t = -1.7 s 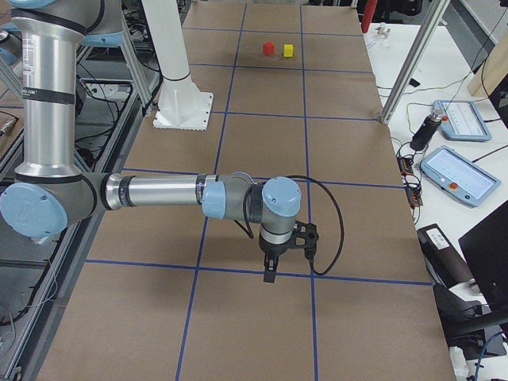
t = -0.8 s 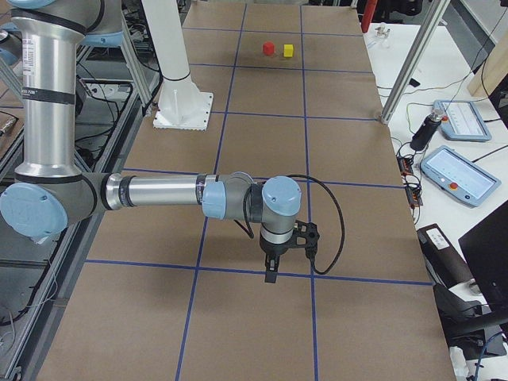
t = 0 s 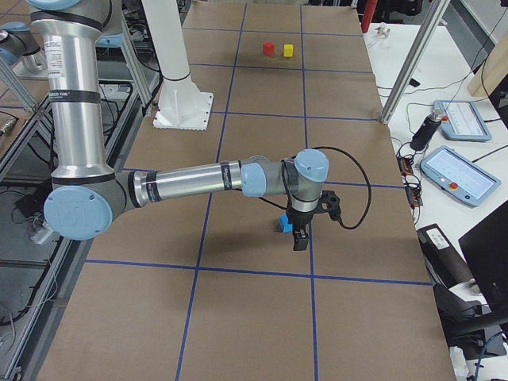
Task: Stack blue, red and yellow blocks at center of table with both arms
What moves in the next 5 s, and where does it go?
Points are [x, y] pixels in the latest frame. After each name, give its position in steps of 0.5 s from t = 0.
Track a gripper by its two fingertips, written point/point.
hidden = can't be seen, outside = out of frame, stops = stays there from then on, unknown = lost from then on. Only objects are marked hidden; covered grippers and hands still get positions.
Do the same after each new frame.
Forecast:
blue block: [287, 222] [287, 222] [287, 222] [289, 219] [295, 208] [301, 197] [306, 171] [307, 130] [298, 121] [288, 113] [281, 109]
robot's right gripper: [291, 224]/[297, 249] [295, 212]/[304, 233] [290, 203]/[298, 223] [285, 210]/[292, 230] [282, 212]/[288, 231] [288, 210]/[292, 221] [308, 165]/[312, 176] [302, 115]/[304, 123] [288, 96]/[288, 103] [281, 99]/[282, 106] [280, 105]/[280, 112]

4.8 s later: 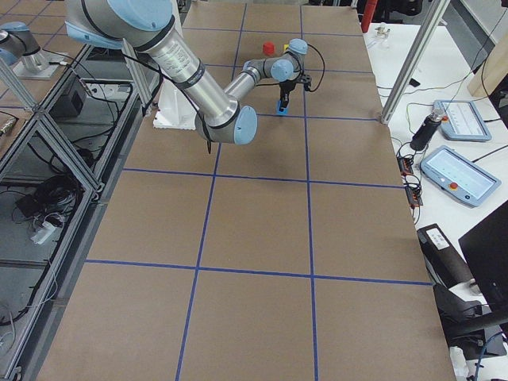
robot's left gripper: outside outside outside outside [293, 8]/[292, 13] [288, 21]/[287, 27] [279, 34]/[273, 41] [275, 35]/[267, 41] [274, 38]/[265, 44] [272, 41]/[263, 47] [272, 44]/[264, 50]
robot's right gripper: [280, 104]/[281, 111] [279, 107]/[279, 114] [280, 101]/[280, 113] [295, 88]/[293, 102] [308, 106]/[308, 121] [310, 125]/[312, 140] [310, 134]/[312, 149] [309, 139]/[312, 154] stops

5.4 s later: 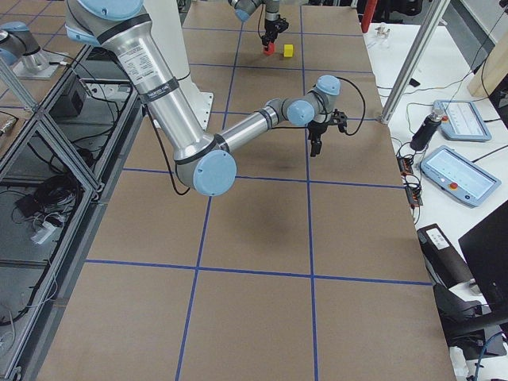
red block: [268, 48] [272, 54] [276, 59] [281, 78] [281, 90] [279, 97] [280, 98] [280, 99] stops
robot's left gripper: [270, 47]/[265, 50] [271, 46]/[266, 50] [276, 54]/[273, 59] [281, 75]/[280, 81] [281, 90]/[281, 96] [279, 95]/[278, 101] [279, 97]/[278, 103] [279, 97]/[278, 104] stops
robot's right gripper: [310, 140]/[312, 156] [310, 140]/[312, 156] [310, 141]/[312, 157] [312, 145]/[314, 161] [319, 160]/[323, 177] [321, 164]/[326, 182] stops

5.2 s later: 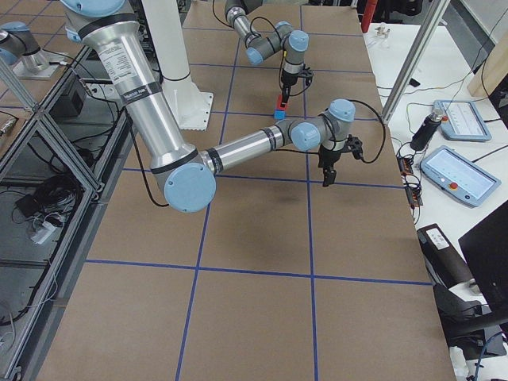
robot's left gripper: [282, 100]/[281, 106] [282, 100]/[282, 106] [282, 96]/[281, 107] [289, 86]/[288, 96] [295, 45]/[294, 54] [292, 33]/[290, 42] [292, 39]/[291, 47] [291, 41]/[291, 49] [290, 42]/[290, 51] [288, 45]/[288, 53] [288, 47]/[287, 52]

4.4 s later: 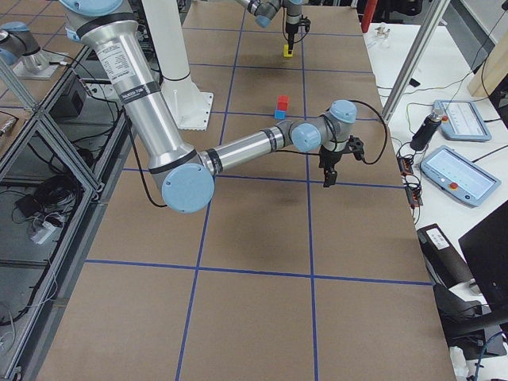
yellow block: [288, 51] [292, 50] [296, 49] [296, 55] [289, 74] [286, 81] [284, 89] [282, 92] stops
robot's left gripper: [288, 45]/[288, 53] [288, 47]/[287, 53] [293, 45]/[293, 50] [296, 51]/[295, 57] [288, 74]/[287, 80] [285, 86]/[284, 92] [284, 89]/[283, 95] [282, 90]/[281, 97] [282, 91]/[281, 98] [282, 88]/[281, 99] [283, 73]/[283, 84]

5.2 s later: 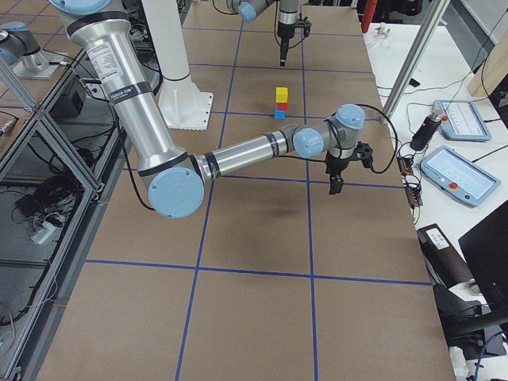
robot's left gripper: [282, 54]/[280, 63] [285, 17]/[281, 27] outside/[290, 1] outside outside stops
robot's right gripper: [328, 174]/[332, 193] [329, 182]/[333, 202] [328, 207]/[332, 229] [318, 229]/[322, 256] [306, 243]/[306, 272] [301, 247]/[301, 277] [297, 250]/[296, 280] [292, 250]/[290, 280] stops

